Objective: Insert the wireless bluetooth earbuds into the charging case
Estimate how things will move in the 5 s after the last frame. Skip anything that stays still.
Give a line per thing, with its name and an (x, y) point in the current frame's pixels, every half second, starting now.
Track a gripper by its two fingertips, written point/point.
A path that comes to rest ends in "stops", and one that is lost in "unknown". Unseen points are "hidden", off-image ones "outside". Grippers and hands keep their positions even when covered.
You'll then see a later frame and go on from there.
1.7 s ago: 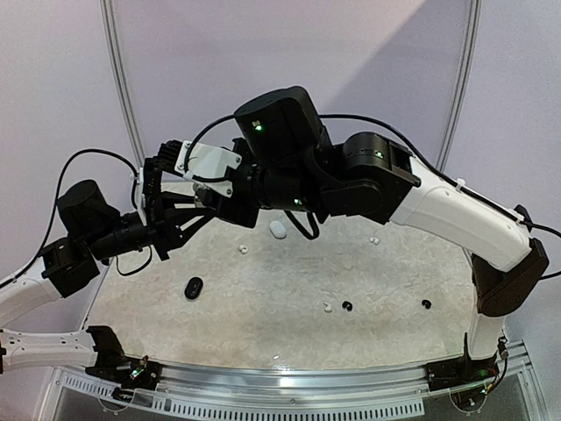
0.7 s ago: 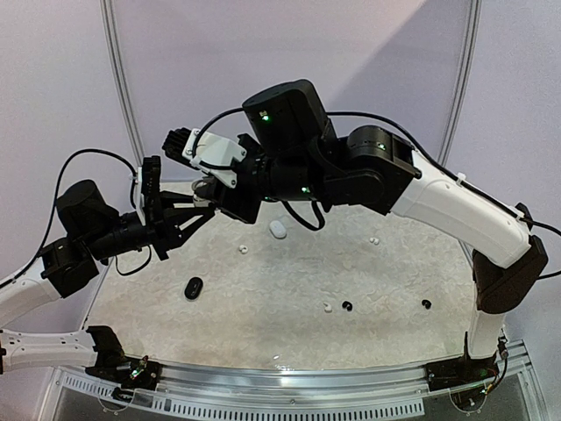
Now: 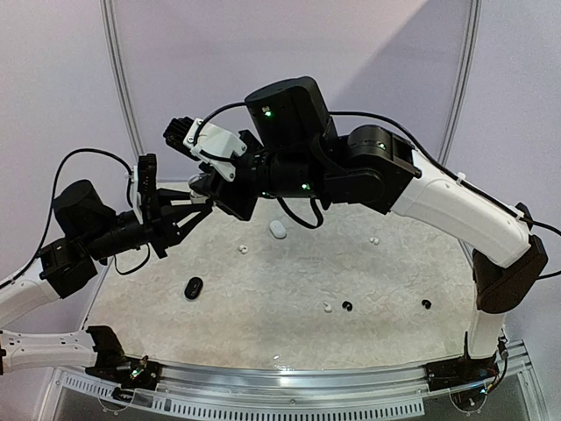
cream charging case: (202, 189) (200, 185) (198, 181) (197, 179) (197, 179) (197, 179) (198, 180) (199, 181) (199, 180) (195, 177) (192, 177)
robot's left gripper: (207, 198)/(210, 206) (206, 197)/(209, 205) (202, 191)/(205, 199) (199, 187)/(202, 194) (199, 187)/(202, 194) (200, 188)/(203, 195) (201, 188)/(204, 196) (202, 191)/(205, 199) (201, 192)/(205, 199) (197, 186)/(200, 192) (187, 182)/(191, 188)
robot's right gripper: (191, 191)/(199, 172) (188, 193)/(198, 171) (178, 197)/(192, 165) (180, 172)/(195, 145) (193, 160)/(193, 160) (194, 173)/(194, 173) (193, 177)/(193, 177) (196, 182)/(196, 182) (200, 183)/(200, 183) (236, 125)/(244, 119) (302, 243)/(325, 234)

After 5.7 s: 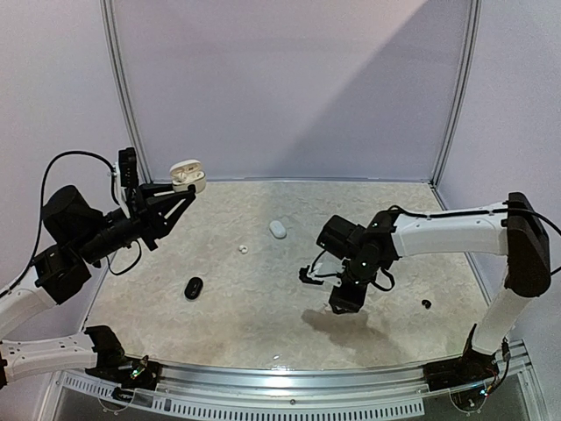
cream stemmed earbud: (328, 307) (327, 307) hidden hidden hidden hidden (310, 331) stops
robot's right gripper: (335, 313)/(340, 295) (330, 312)/(326, 298) (330, 312)/(327, 303) (329, 309)/(328, 304) (323, 321)/(321, 317) (320, 338)/(314, 332) (315, 320)/(310, 312) (297, 283)/(302, 267) (312, 302)/(320, 298) (318, 324)/(323, 322) (314, 328)/(319, 326)

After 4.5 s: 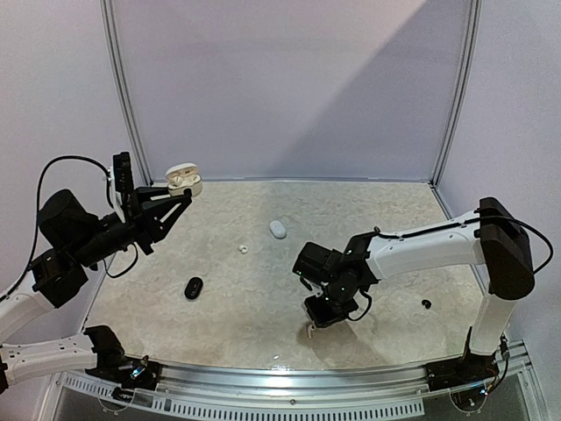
cream stemmed earbud: (310, 331) (307, 331) (300, 334) (294, 336) (291, 333) hidden hidden hidden hidden hidden hidden
robot's right gripper: (317, 325)/(322, 322) (313, 328)/(318, 326) (304, 333)/(309, 331) (296, 336)/(304, 330) (290, 336)/(296, 326) (289, 342)/(293, 333) (291, 334)/(293, 329) (313, 298)/(316, 294) (323, 290)/(327, 287) (320, 294)/(324, 290) (315, 296)/(321, 291)

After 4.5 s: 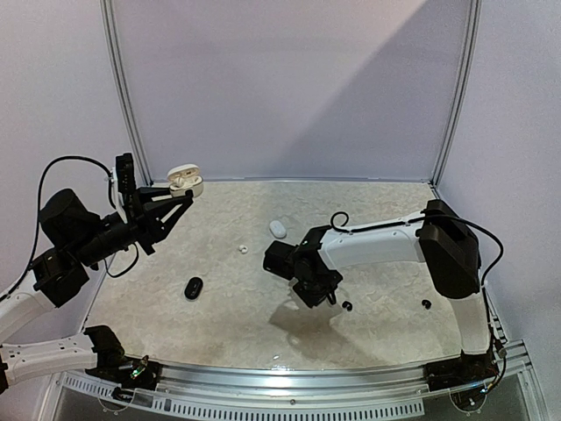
cream charging case: (186, 181) (187, 182) (188, 183) (188, 184) (188, 185) (190, 186) (191, 187) (191, 187) (191, 187) (191, 187) (194, 198)
cream stemmed earbud: (179, 181) (180, 182) (181, 184) (181, 185) (181, 186) (183, 187) (184, 188) (184, 188) (184, 188) (184, 188) (186, 199)
robot's left gripper: (186, 190)/(190, 198) (187, 191)/(191, 199) (188, 192)/(192, 199) (189, 194)/(193, 201) (189, 194)/(193, 202) (190, 196)/(194, 203) (191, 196)/(195, 203) (191, 196)/(195, 203) (191, 196)/(195, 204) (191, 196)/(195, 204) (196, 206)/(198, 216)
robot's right gripper: (320, 294)/(324, 290) (315, 296)/(321, 291) (312, 297)/(318, 292) (306, 304)/(313, 298) (300, 307)/(306, 301) (290, 320)/(296, 314) (277, 320)/(283, 314) (277, 316)/(289, 306) (278, 328)/(286, 318) (282, 324)/(286, 320) (264, 249)/(269, 244)

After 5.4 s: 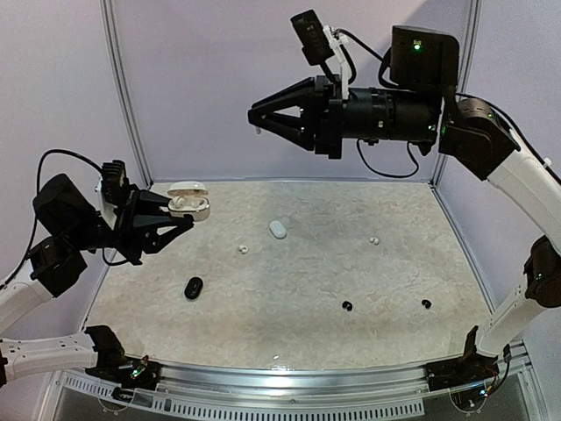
cream charging case: (189, 201) (194, 201) (195, 200) (196, 200) (197, 198) (198, 201) (197, 200) (198, 194) (200, 187) (202, 182) (201, 175)
cream stemmed earbud: (258, 127) (212, 172) (202, 188) (195, 201) (197, 196) (199, 196) (198, 197) (197, 190) (199, 182) (202, 174) (201, 167)
cream stemmed earbud: (179, 202) (184, 201) (185, 201) (185, 202) (186, 200) (187, 202) (186, 201) (187, 192) (190, 184) (193, 177) (192, 170)
robot's left gripper: (193, 207)/(192, 219) (197, 207)/(195, 219) (200, 203)/(198, 217) (200, 203)/(199, 217) (200, 203)/(199, 216) (201, 207)/(199, 220) (201, 208)/(198, 221) (201, 202)/(199, 214) (203, 197)/(201, 206) (204, 193)/(203, 201) (204, 186)/(204, 192)
robot's right gripper: (248, 118)/(251, 112) (201, 167)/(202, 158) (191, 194)/(191, 184) (191, 200)/(191, 189) (197, 199)/(197, 188) (199, 200)/(199, 188) (204, 209)/(203, 195) (203, 195)/(204, 185) (206, 185)/(209, 174) (206, 176)/(211, 164) (207, 173)/(214, 158)

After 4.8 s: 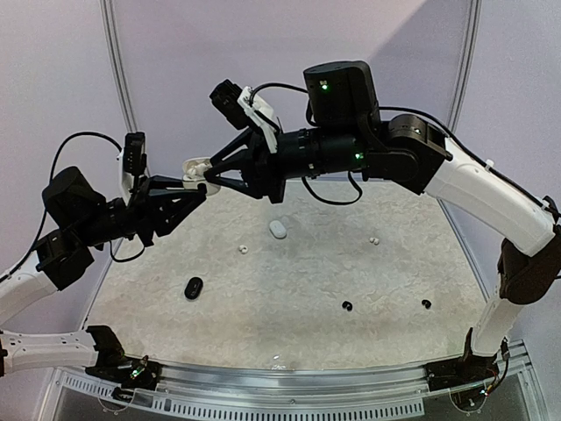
cream charging case: (202, 177) (201, 171) (197, 164) (197, 164) (198, 165) (198, 165) (198, 166) (200, 171) (202, 177) stops
cream stemmed earbud: (202, 169) (200, 163) (199, 156) (198, 157) hidden hidden hidden hidden (204, 173) stops
cream stemmed earbud: (192, 172) (191, 167) (188, 160) (188, 160) (189, 160) (189, 161) (189, 162) (191, 167) (194, 172) stops
robot's left gripper: (204, 187)/(204, 194) (202, 181)/(203, 187) (199, 174)/(202, 179) (199, 174)/(202, 178) (199, 174)/(201, 178) (199, 175)/(202, 180) (199, 176)/(202, 182) (202, 181)/(205, 188) (204, 185)/(206, 192) stops
robot's right gripper: (207, 175)/(213, 162) (209, 165)/(216, 151) (208, 152)/(216, 142) (197, 152)/(206, 142) (192, 160)/(201, 150) (193, 156)/(202, 146) (195, 161)/(204, 151) (193, 160)/(201, 153) (196, 164)/(200, 159) (198, 165)/(203, 160) (200, 163)/(202, 160)

